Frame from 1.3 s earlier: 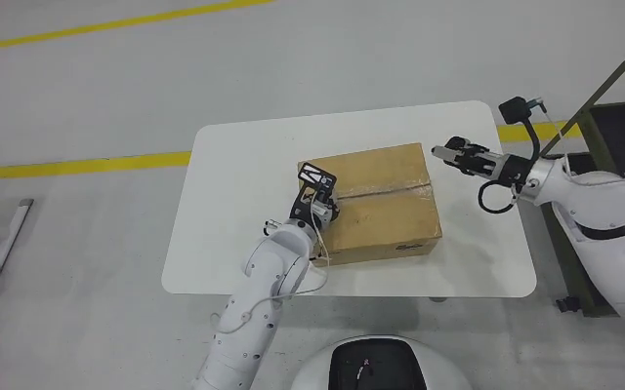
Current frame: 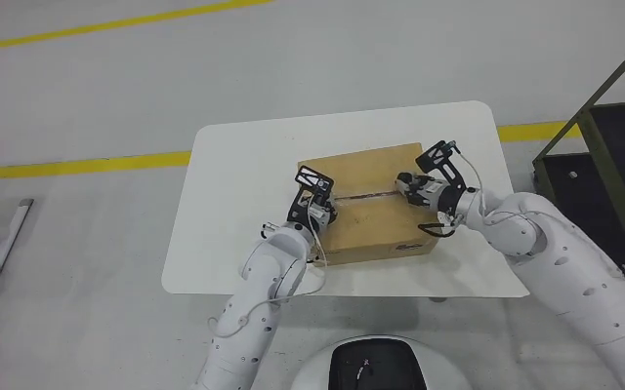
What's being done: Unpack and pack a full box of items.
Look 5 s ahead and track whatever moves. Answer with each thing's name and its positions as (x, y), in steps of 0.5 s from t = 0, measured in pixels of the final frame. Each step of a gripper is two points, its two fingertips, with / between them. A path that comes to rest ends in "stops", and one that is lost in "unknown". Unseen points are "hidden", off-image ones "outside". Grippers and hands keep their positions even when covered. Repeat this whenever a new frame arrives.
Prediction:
robot's left gripper: (330, 191)/(331, 192) (291, 173)/(341, 193) (216, 189)/(279, 192) (192, 200)/(256, 198) (192, 200)/(256, 198) (192, 200)/(256, 198) (192, 200)/(256, 198) (192, 200)/(256, 198) (192, 200)/(256, 198) (205, 198)/(268, 200) (212, 195)/(280, 199)
robot's right gripper: (395, 182)/(396, 181) (409, 173)/(409, 173) (396, 166)/(396, 166) (329, 193)/(329, 192) (353, 190)/(354, 190) (406, 178)/(407, 178) (380, 167)/(381, 167) (318, 192)/(319, 191) (375, 179)/(376, 179) (461, 150)/(462, 150) (537, 145)/(538, 145)

